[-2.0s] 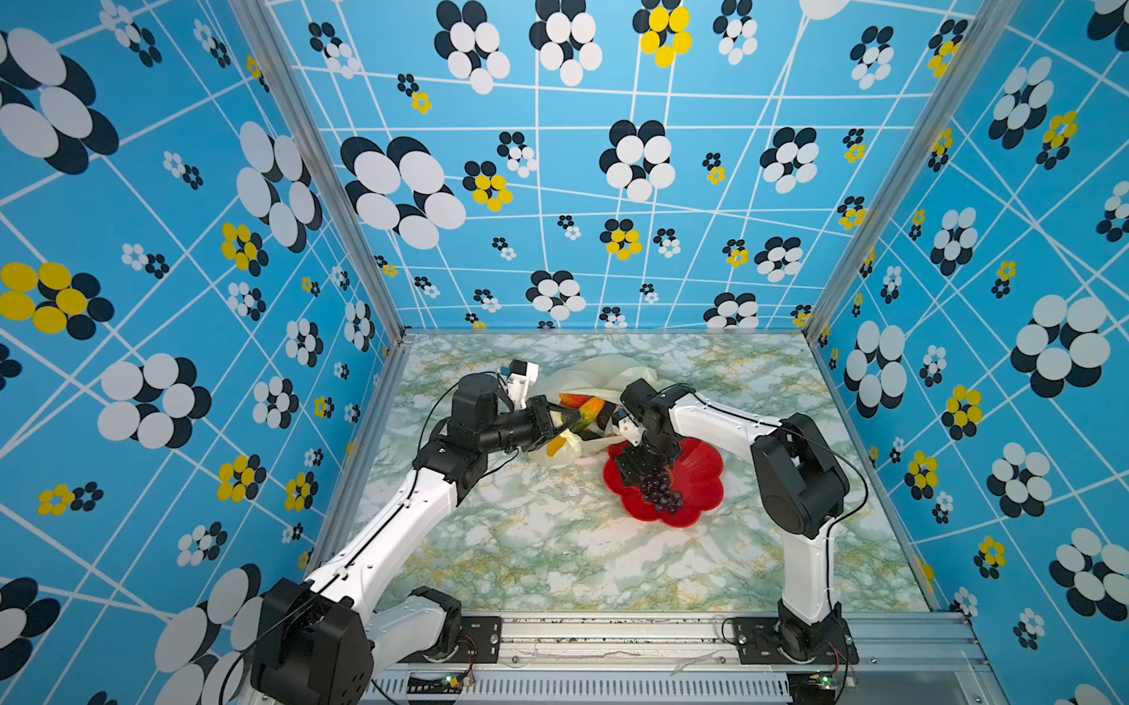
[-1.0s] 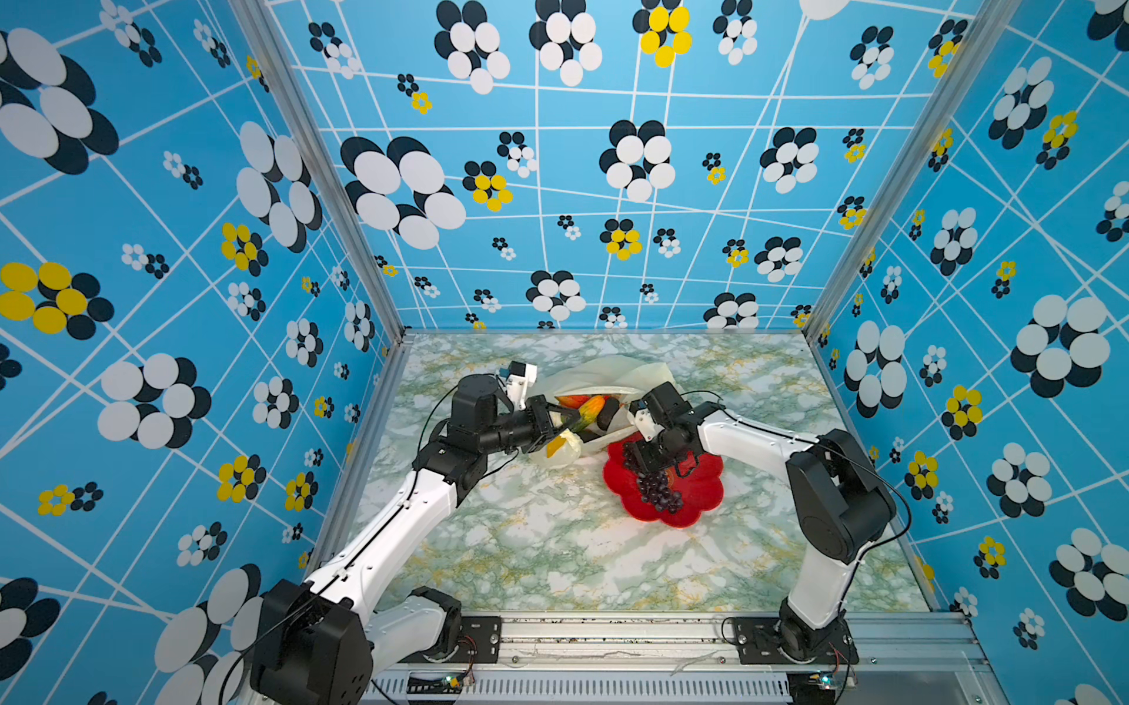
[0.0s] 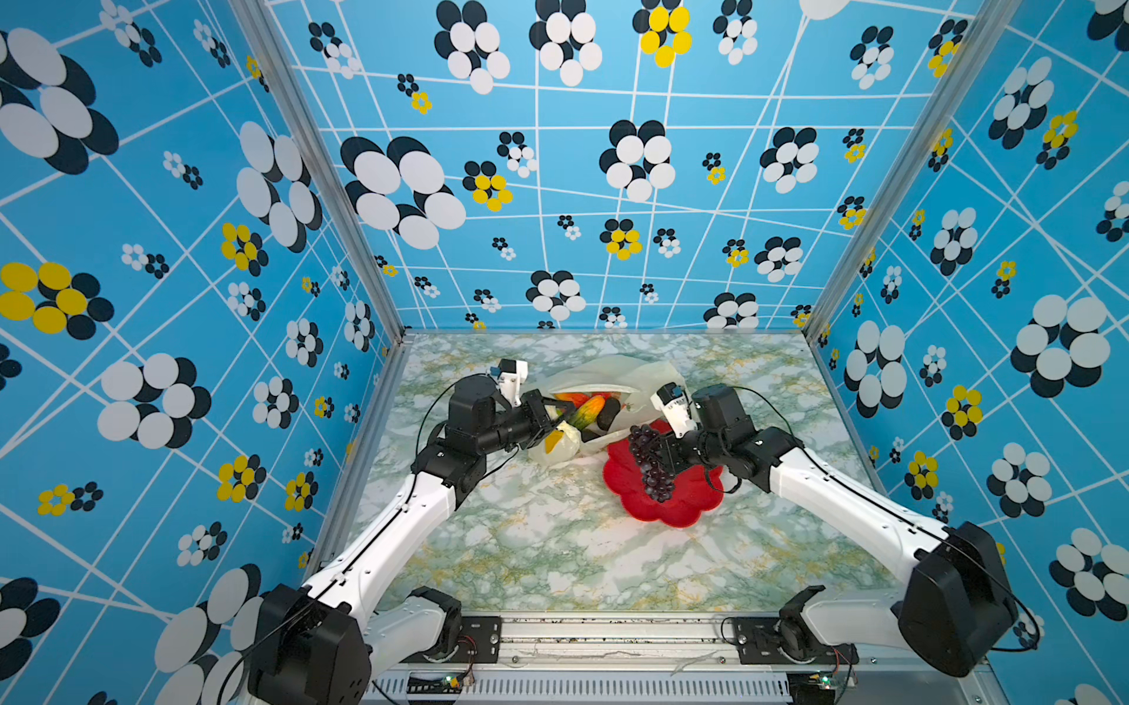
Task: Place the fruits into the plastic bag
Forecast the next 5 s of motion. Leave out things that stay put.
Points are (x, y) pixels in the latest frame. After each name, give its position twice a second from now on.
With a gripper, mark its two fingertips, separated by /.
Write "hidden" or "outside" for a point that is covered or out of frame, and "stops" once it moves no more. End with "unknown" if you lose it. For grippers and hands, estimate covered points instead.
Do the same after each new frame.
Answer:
dark purple grape bunch: (653, 464) (653, 396) (629, 382) (606, 381) (600, 393) (605, 411) stops
robot's left gripper: (574, 406)/(574, 406) (574, 407)/(574, 407) (578, 399)/(578, 399) (584, 383)/(584, 383) (587, 374)/(587, 374) (586, 370)/(586, 370) (591, 367)/(591, 367) (589, 366)/(589, 366) (590, 367)/(590, 367) (590, 367)/(590, 367) (580, 364)/(580, 364)
robot's right gripper: (645, 449)/(652, 446) (653, 373)/(659, 370) (631, 352)/(636, 350) (603, 366)/(606, 364) (597, 381)/(600, 379) (594, 404)/(596, 400) (578, 410)/(593, 391) (611, 366)/(633, 345) (666, 430)/(693, 402) (676, 436)/(697, 414) (680, 371)/(681, 370)

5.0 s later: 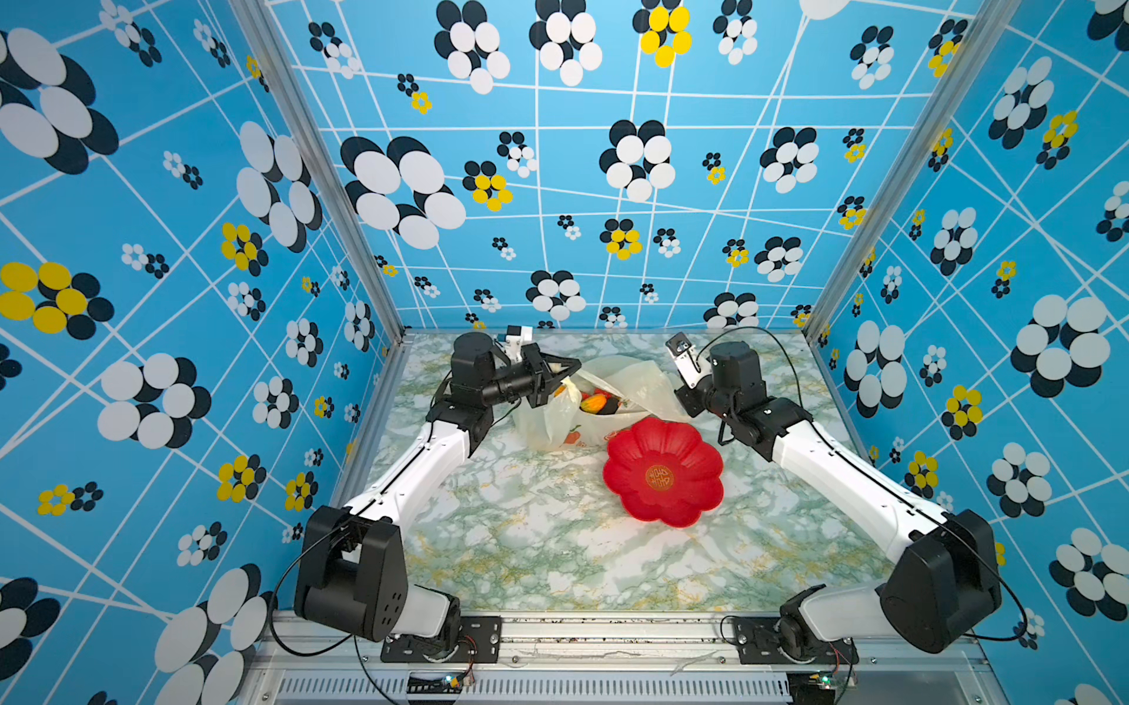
dark purple grape bunch: (609, 407) hidden hidden hidden (649, 374) stops
translucent plastic bag: (596, 402) (593, 398) (590, 395) (591, 387) (648, 362) (667, 372) (674, 372) (681, 375) stops
red flower-shaped plate: (663, 472) (663, 472) (663, 472) (663, 472) (679, 482) stops
orange-green mango: (593, 402) (596, 397) (600, 392) (603, 388) (660, 379) (676, 390) (677, 391) stops
robot's left gripper: (580, 364)/(580, 364) (581, 336)/(581, 336) (582, 338)/(582, 338) (575, 335)/(575, 335) (593, 294)/(593, 294) (612, 313)/(612, 313) (600, 331)/(615, 300) (509, 348)/(541, 329) (452, 434)/(493, 421) (442, 429)/(487, 425) (441, 431)/(484, 428)
robot's right gripper: (680, 371)/(681, 370) (658, 361)/(686, 339) (658, 413)/(681, 389) (672, 348)/(673, 347) (713, 262)/(714, 261) (736, 313)/(737, 313) (732, 308)/(775, 313) (775, 335)/(828, 342) (750, 414)/(797, 424) (738, 416)/(783, 421) (735, 430)/(779, 434)

